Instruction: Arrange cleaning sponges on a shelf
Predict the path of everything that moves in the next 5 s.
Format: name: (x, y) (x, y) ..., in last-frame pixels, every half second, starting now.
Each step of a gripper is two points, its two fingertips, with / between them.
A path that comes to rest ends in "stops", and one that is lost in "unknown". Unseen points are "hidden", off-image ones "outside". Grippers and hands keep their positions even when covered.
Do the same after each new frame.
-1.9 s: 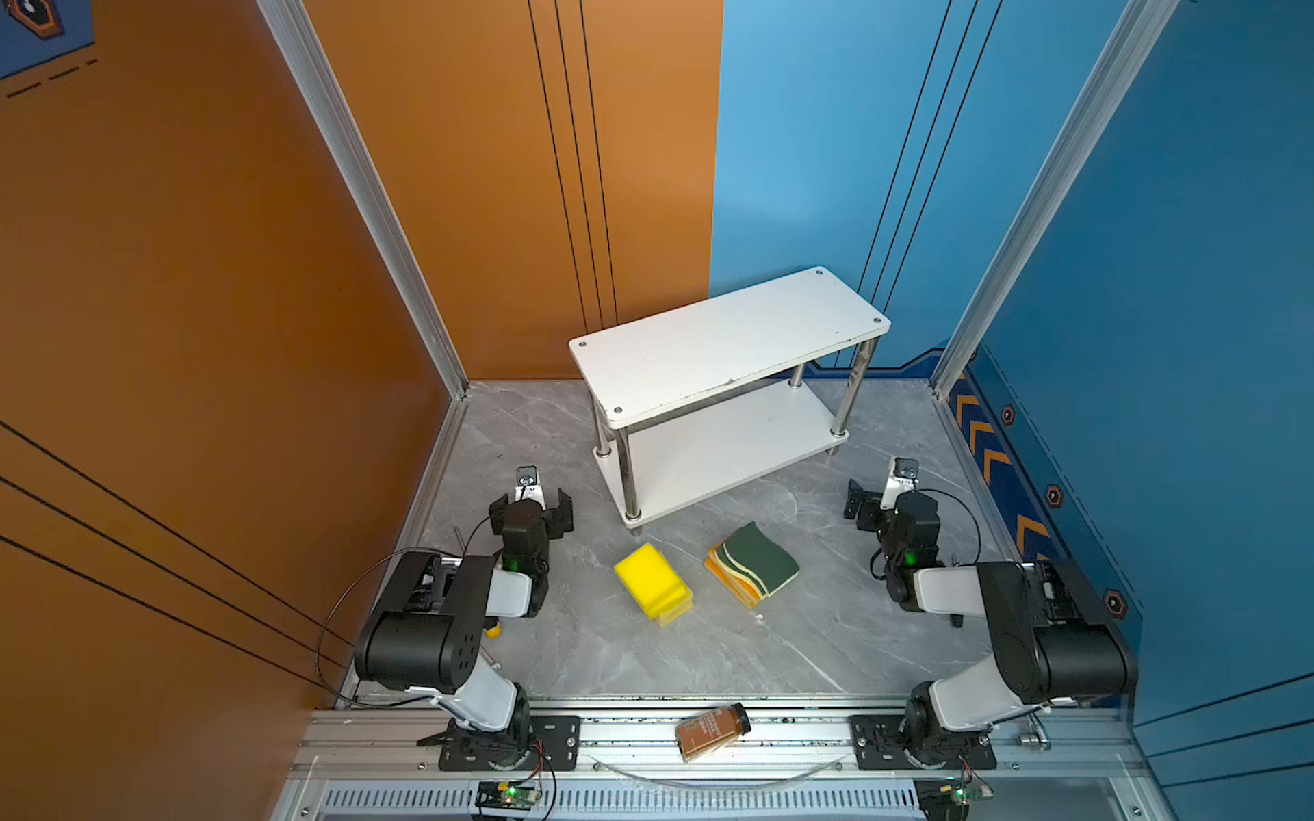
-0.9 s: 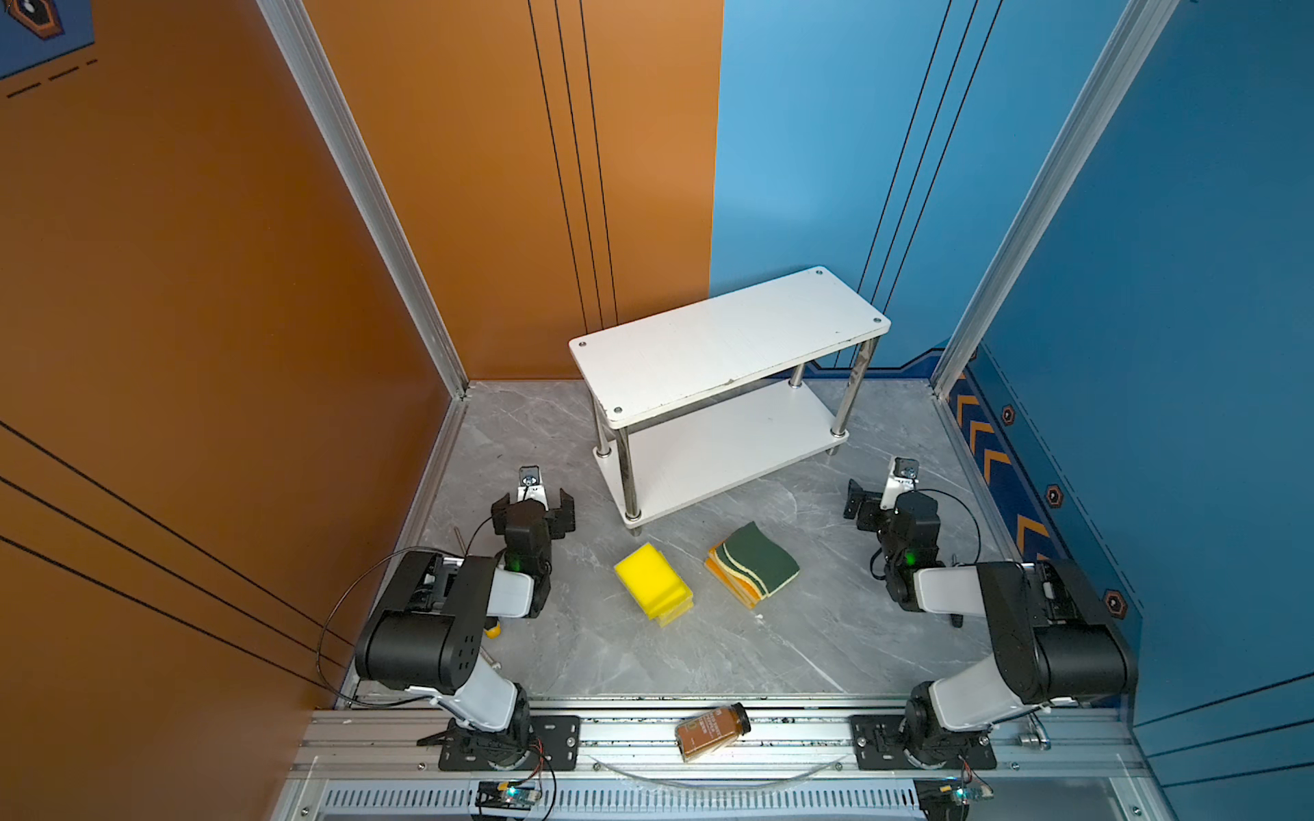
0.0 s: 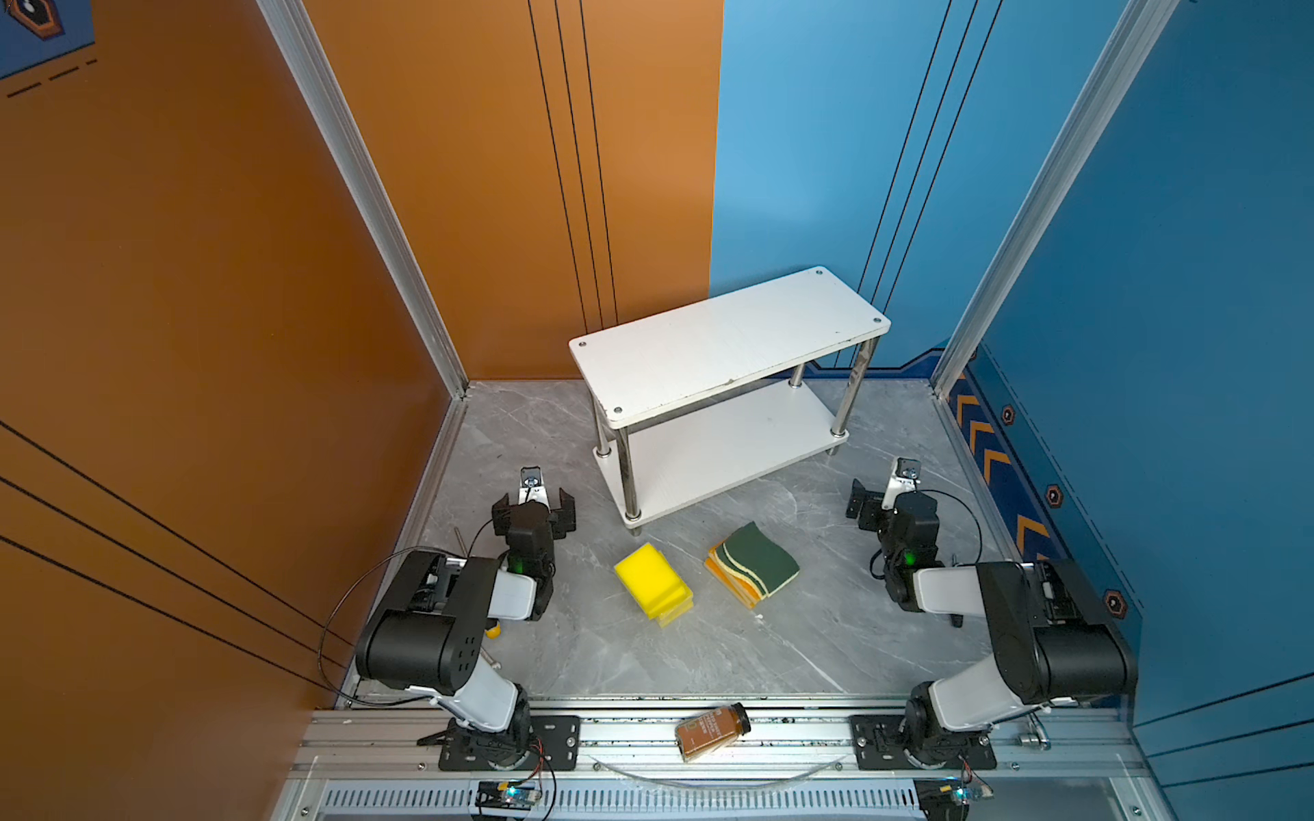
robot's left gripper: (510, 496)/(560, 491) (507, 495)/(557, 490) (505, 488)/(557, 483) (508, 476)/(563, 468) (540, 490)/(588, 476) (548, 500)/(594, 485) (549, 506)/(595, 491) stops
robot's right gripper: (858, 483)/(909, 491) (855, 460)/(907, 466) (793, 481)/(836, 468) (767, 510)/(806, 488) (744, 535)/(781, 504) (740, 543)/(778, 513) (749, 555)/(788, 525) (747, 570)/(785, 539) (748, 572)/(784, 542) (752, 570)/(780, 546) (759, 559)/(782, 540)

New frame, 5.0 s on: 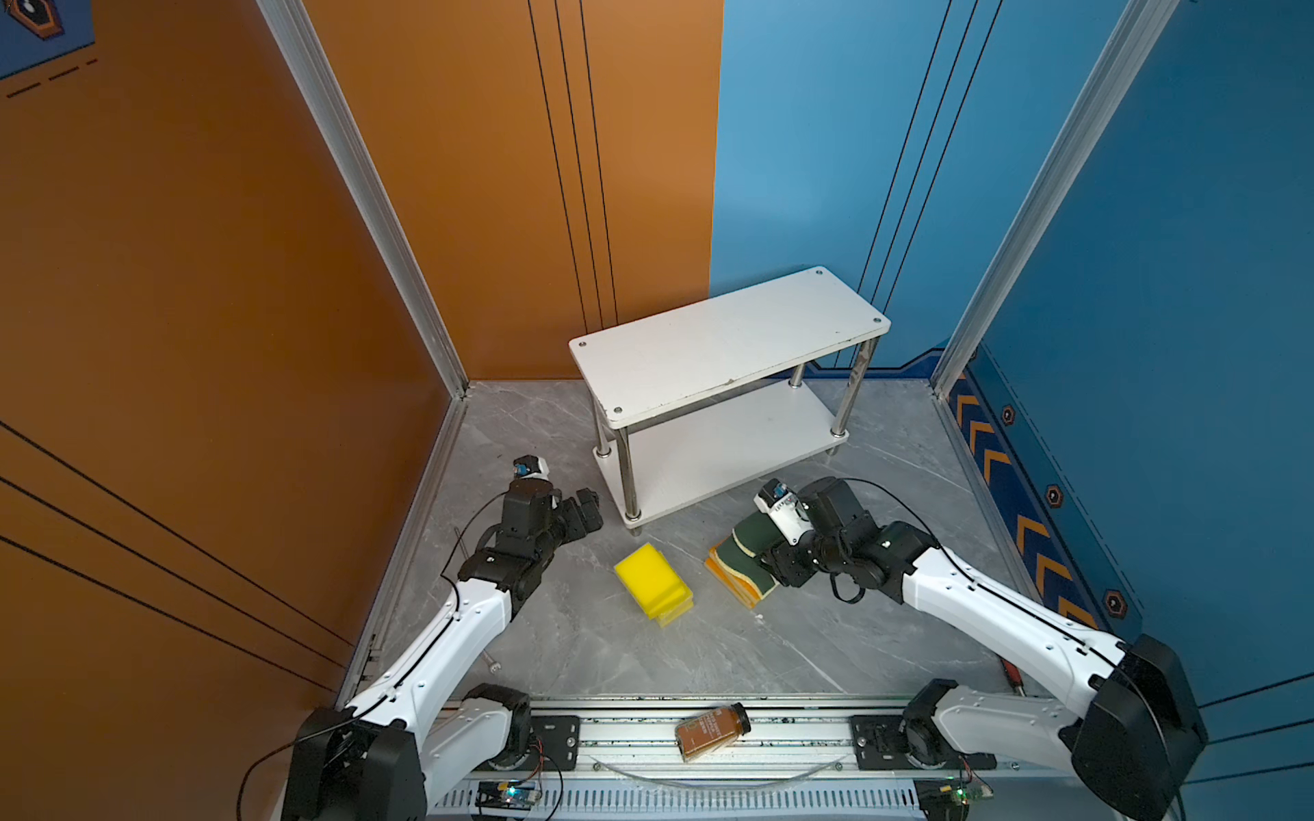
green and yellow sponge: (770, 544) (784, 503) (799, 462) (813, 421) (804, 410) (800, 417) stops
robot's right gripper: (759, 559)/(782, 540) (796, 501)/(818, 492) (806, 448)/(827, 441) (798, 432)/(819, 426) (791, 421)/(811, 414) (788, 428)/(809, 420) (786, 431)/(811, 420) (783, 429)/(813, 414) (786, 433)/(821, 416) (797, 429)/(840, 408) (757, 502)/(795, 474)

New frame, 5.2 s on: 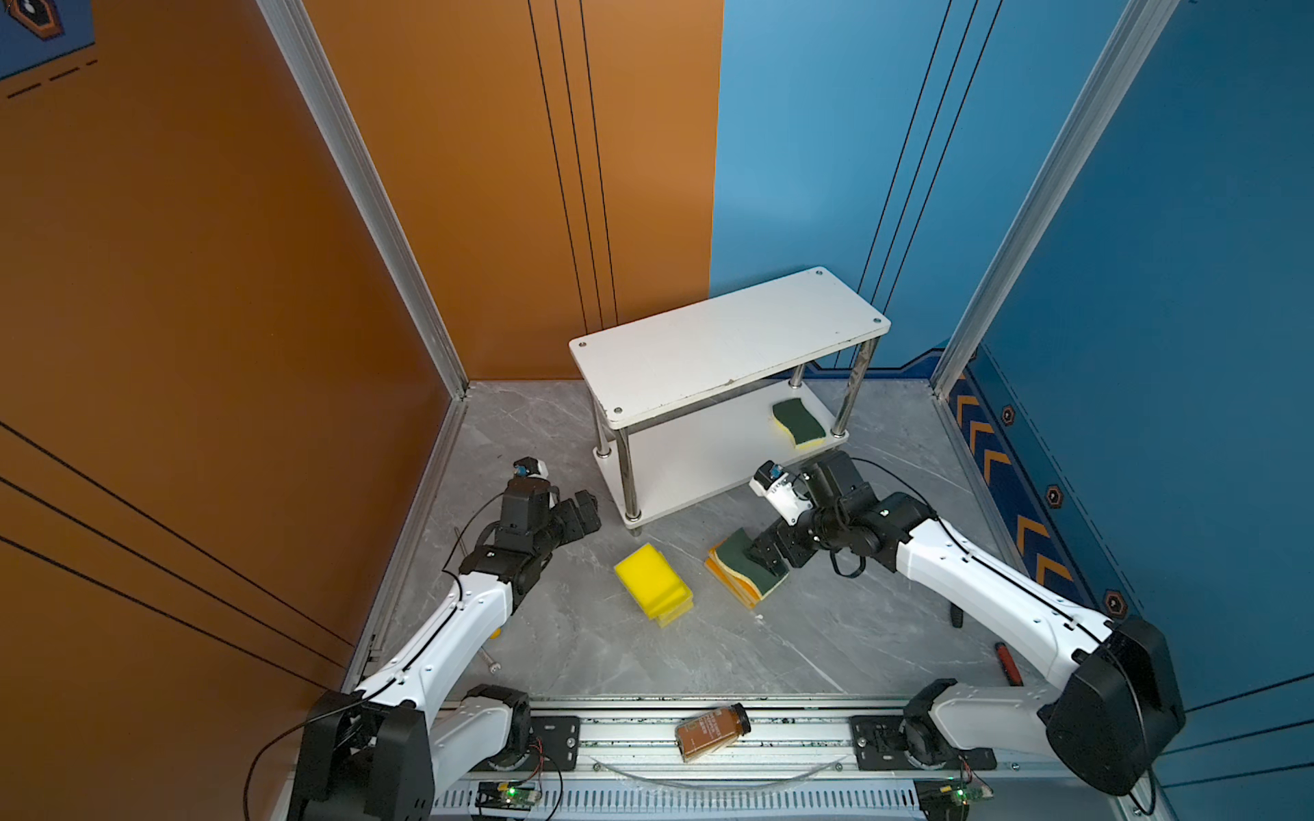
green and yellow sponge: (751, 562) (751, 562) (752, 561) (753, 561) (763, 543) (774, 517) (781, 466) (780, 431) (769, 425) stops
robot's right gripper: (748, 551)/(784, 519) (745, 578)/(779, 544) (742, 575)/(775, 542) (743, 576)/(772, 548) (750, 565)/(773, 544) (762, 529)/(786, 512) (769, 460)/(795, 448) (769, 443)/(795, 433) (754, 434)/(780, 422) stops

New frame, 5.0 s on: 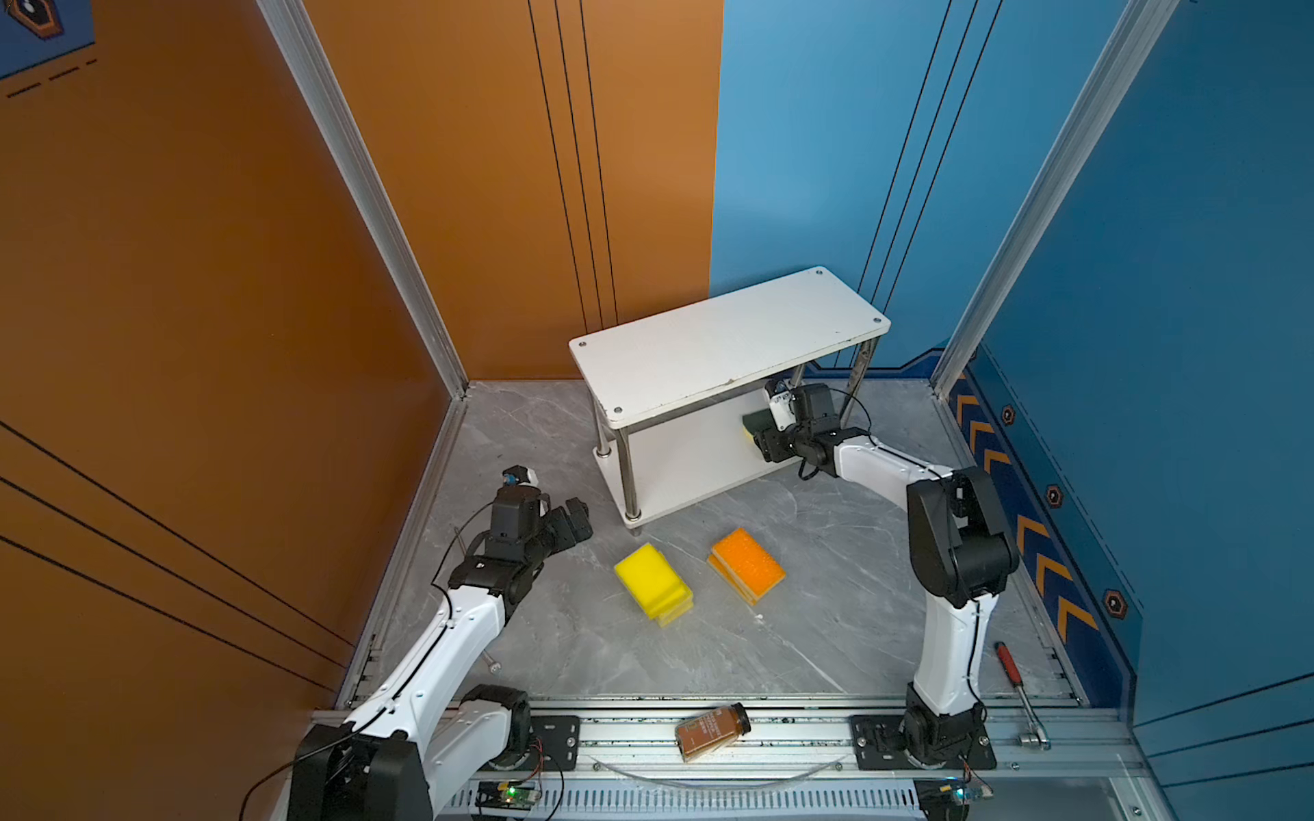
robot's right gripper: (758, 438)/(786, 427) (756, 441)/(788, 428) (760, 429)/(795, 414) (745, 477)/(779, 454) (740, 569)/(775, 538) (744, 578)/(781, 547) (740, 581)/(777, 551) stops

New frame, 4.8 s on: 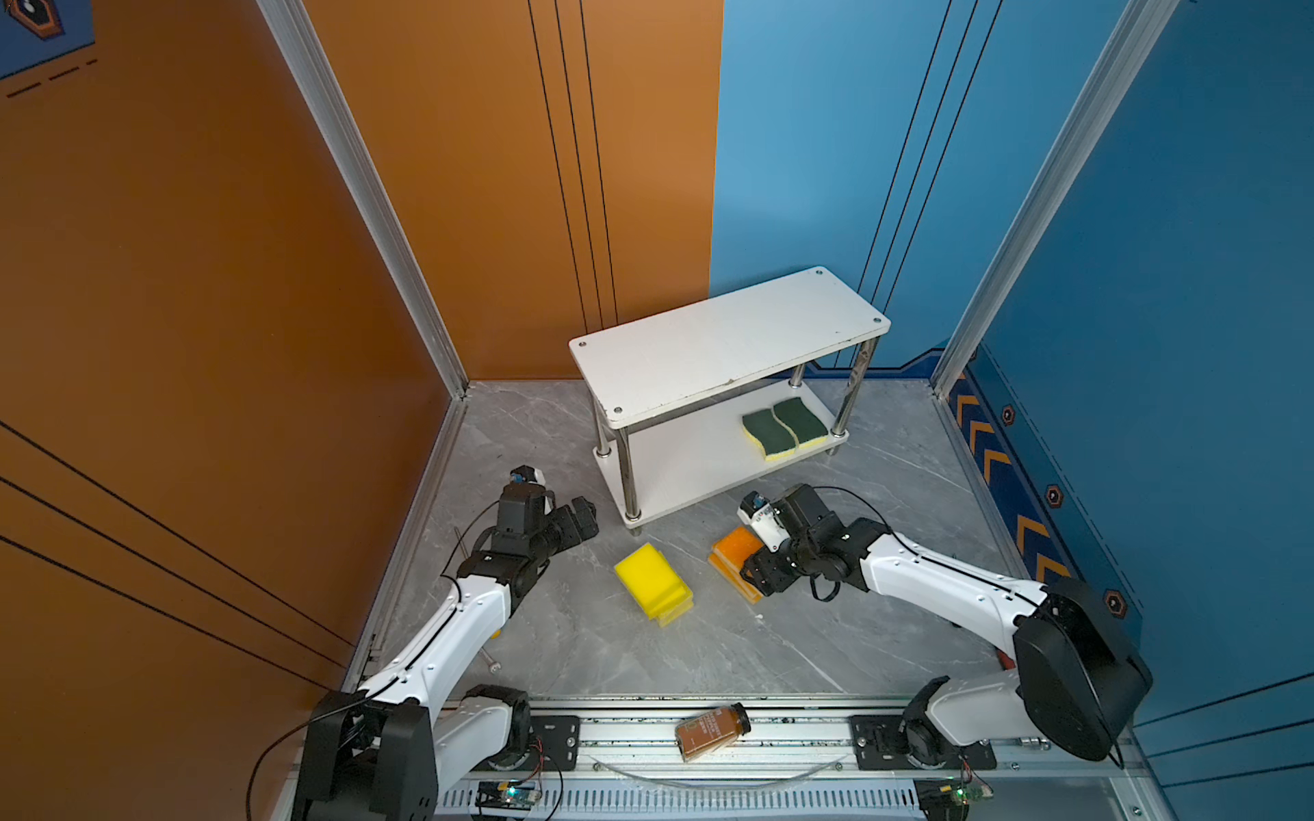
orange sponge: (749, 558) (748, 560) (746, 562) (747, 560) (747, 560) (747, 560) (747, 560) (751, 555) (747, 521) (742, 479) (737, 437)
robot's right gripper: (744, 574)/(772, 551) (742, 577)/(771, 554) (740, 586)/(767, 564) (742, 575)/(774, 551) (743, 578)/(773, 555) (742, 582)/(772, 557) (745, 579)/(769, 560) (749, 573)/(771, 556) (745, 551)/(767, 535) (744, 480)/(767, 469) (730, 452)/(753, 442)

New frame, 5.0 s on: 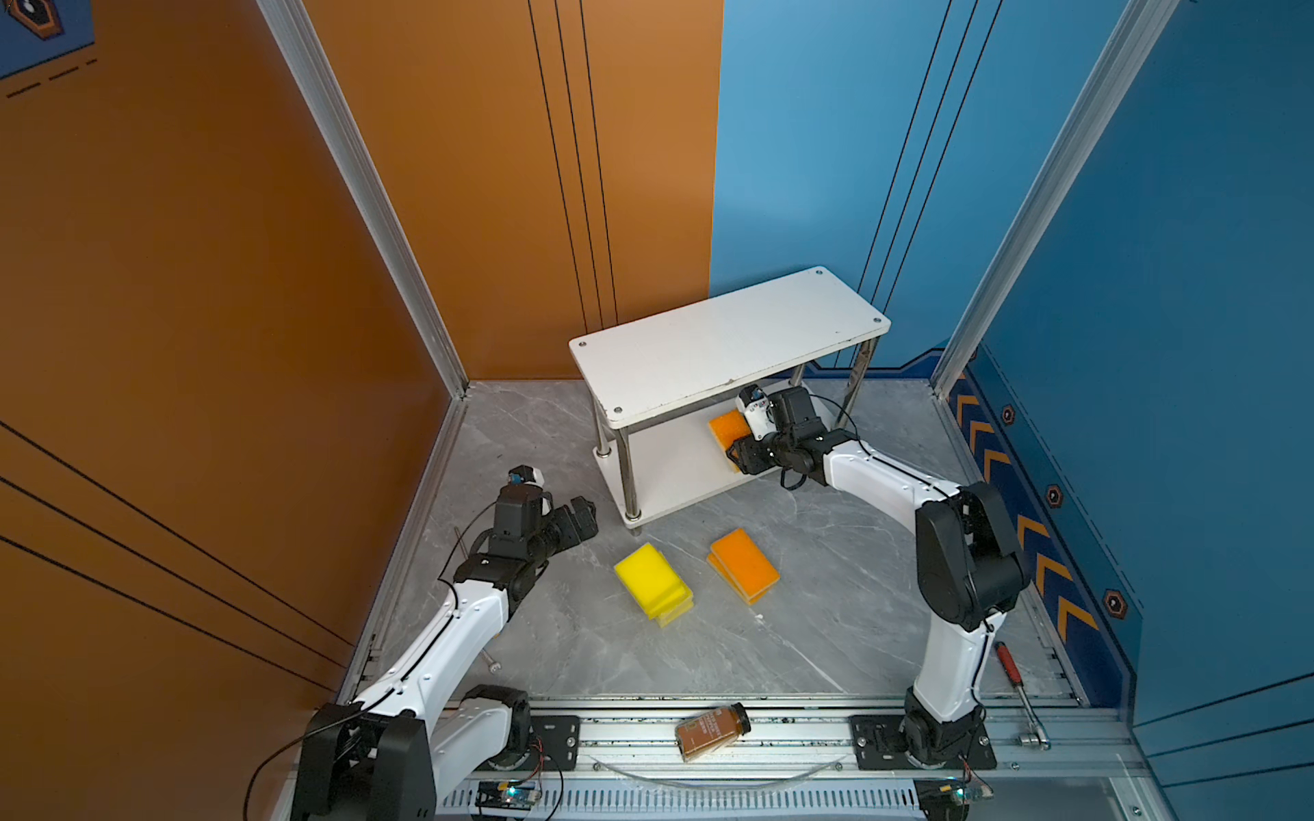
robot's right gripper: (730, 452)/(753, 442) (727, 453)/(751, 443) (724, 453)/(753, 442) (721, 455)/(752, 442) (727, 441)/(764, 423) (732, 508)/(770, 482) (737, 562)/(775, 535) (730, 578)/(767, 550) (732, 580)/(765, 556) (739, 576)/(762, 560) (743, 556)/(765, 542)

